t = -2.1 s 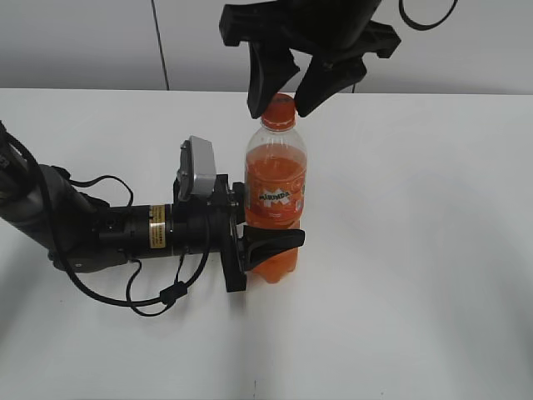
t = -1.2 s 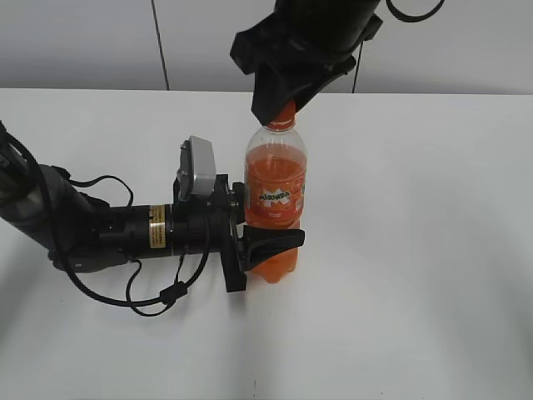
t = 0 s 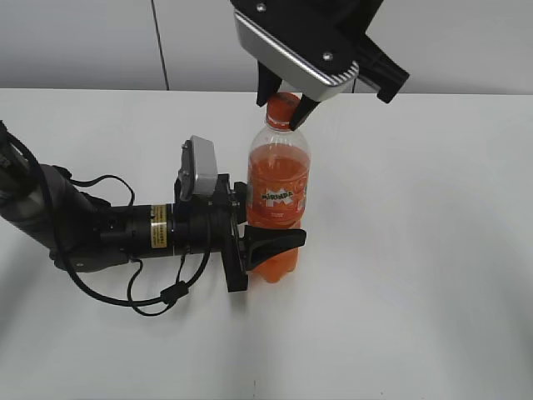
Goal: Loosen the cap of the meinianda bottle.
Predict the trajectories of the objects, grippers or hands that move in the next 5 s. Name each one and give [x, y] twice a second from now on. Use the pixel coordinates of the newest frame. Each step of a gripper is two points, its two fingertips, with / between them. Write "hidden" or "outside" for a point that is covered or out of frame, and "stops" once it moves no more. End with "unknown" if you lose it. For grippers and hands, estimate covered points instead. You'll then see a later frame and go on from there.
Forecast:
robot's right gripper: [298, 118]/[272, 100] [295, 117]/[269, 100] [290, 128]/[259, 89] [256, 99]/[248, 52] [256, 67]/[307, 65] [254, 79]/[307, 84] [251, 95]/[302, 98] [255, 103]/[295, 103] [263, 104]/[289, 101] [269, 110]/[282, 95] [274, 101]/[273, 95]

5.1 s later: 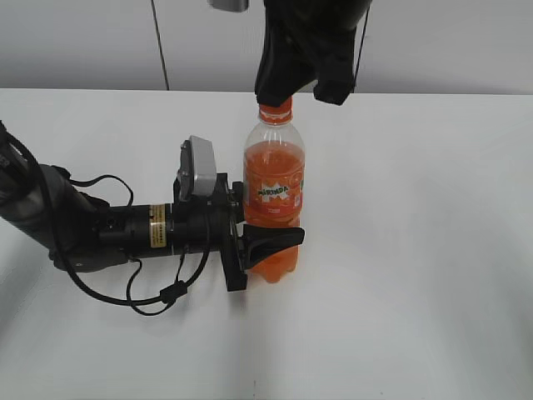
robot's right gripper: [273, 98]/[273, 96] [270, 96]/[270, 96] [256, 50]/[258, 49] [260, 47]/[320, 52] [250, 84]/[308, 87] [249, 101]/[304, 102] [264, 105]/[290, 104] [267, 110]/[286, 99] [278, 117]/[275, 94] [289, 116]/[271, 94] [303, 110]/[281, 91]

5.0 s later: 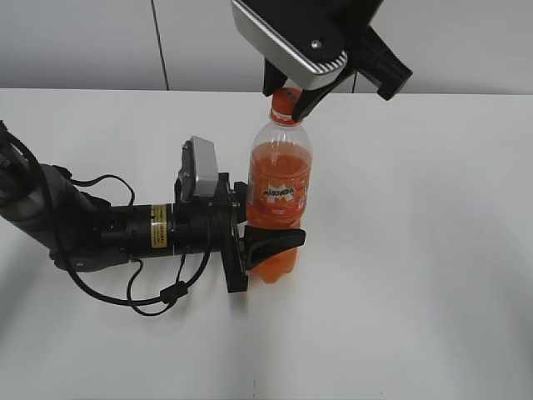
orange bottle cap: [286, 102] [284, 104] [283, 104] [283, 104] [283, 104] [283, 104] [283, 104] [282, 104] [282, 103] [281, 102] [283, 91]
robot's right gripper: [303, 110]/[281, 91] [298, 121]/[274, 86] [273, 94]/[267, 52] [227, 57]/[273, 59] [268, 57]/[327, 61] [259, 90]/[315, 90] [255, 107]/[309, 105] [267, 106]/[294, 105] [267, 111]/[288, 101] [279, 117]/[278, 95] [289, 111]/[280, 87]

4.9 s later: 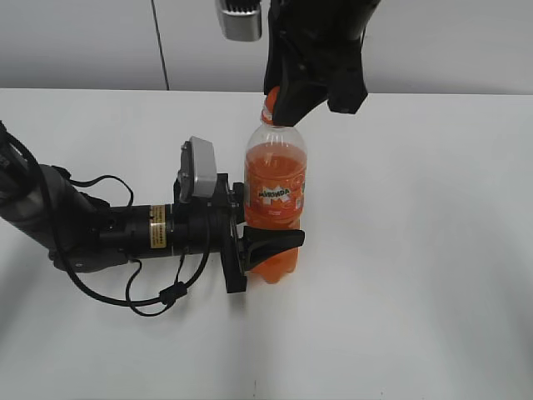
orange bottle cap: [280, 101] [294, 64] [317, 35] [383, 35] [480, 109] [456, 179] [428, 212] [424, 216] [425, 216] [423, 220] [417, 223]
robot's right gripper: [286, 116]/[278, 93] [292, 79]/[283, 52] [285, 39]/[305, 28] [355, 18]/[384, 15] [482, 129]/[508, 128] [429, 180]/[450, 181] [412, 213]/[431, 214] [408, 216]/[427, 217] [411, 218]/[430, 217] [410, 221]/[429, 220] [403, 221]/[436, 220]

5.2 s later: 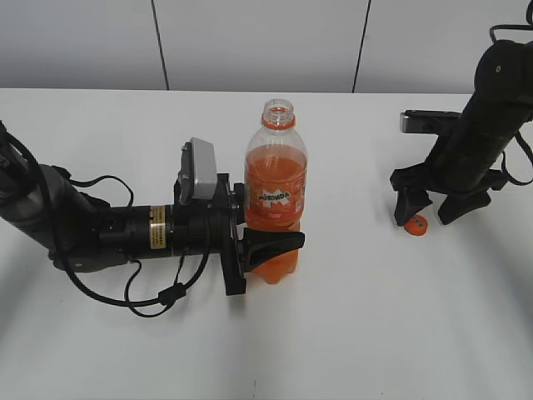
robot's left gripper: [295, 216]/[301, 240] [295, 216]/[301, 240] [291, 225]/[299, 255] [291, 207]/[302, 240] [298, 143]/[311, 173] [296, 62]/[311, 89] outside outside outside/[13, 101] outside outside
robot's right gripper: [400, 221]/[438, 220] [406, 187]/[447, 186] [409, 184]/[450, 181] [409, 184]/[450, 181] [409, 184]/[450, 181] [409, 184]/[450, 182] [411, 187]/[453, 185] [419, 146]/[463, 145] [443, 144]/[490, 143] [490, 143]/outside [497, 132]/outside

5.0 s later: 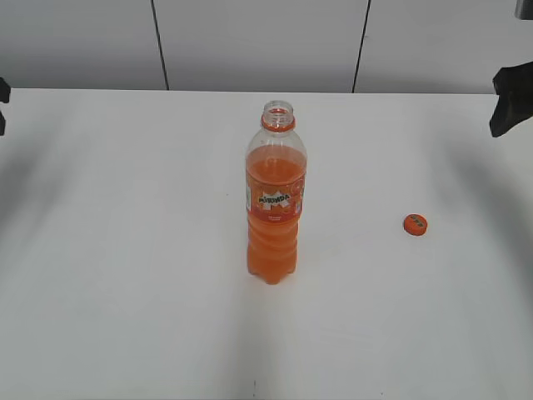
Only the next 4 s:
robot's right gripper: [497, 132]/outside outside outside outside stops

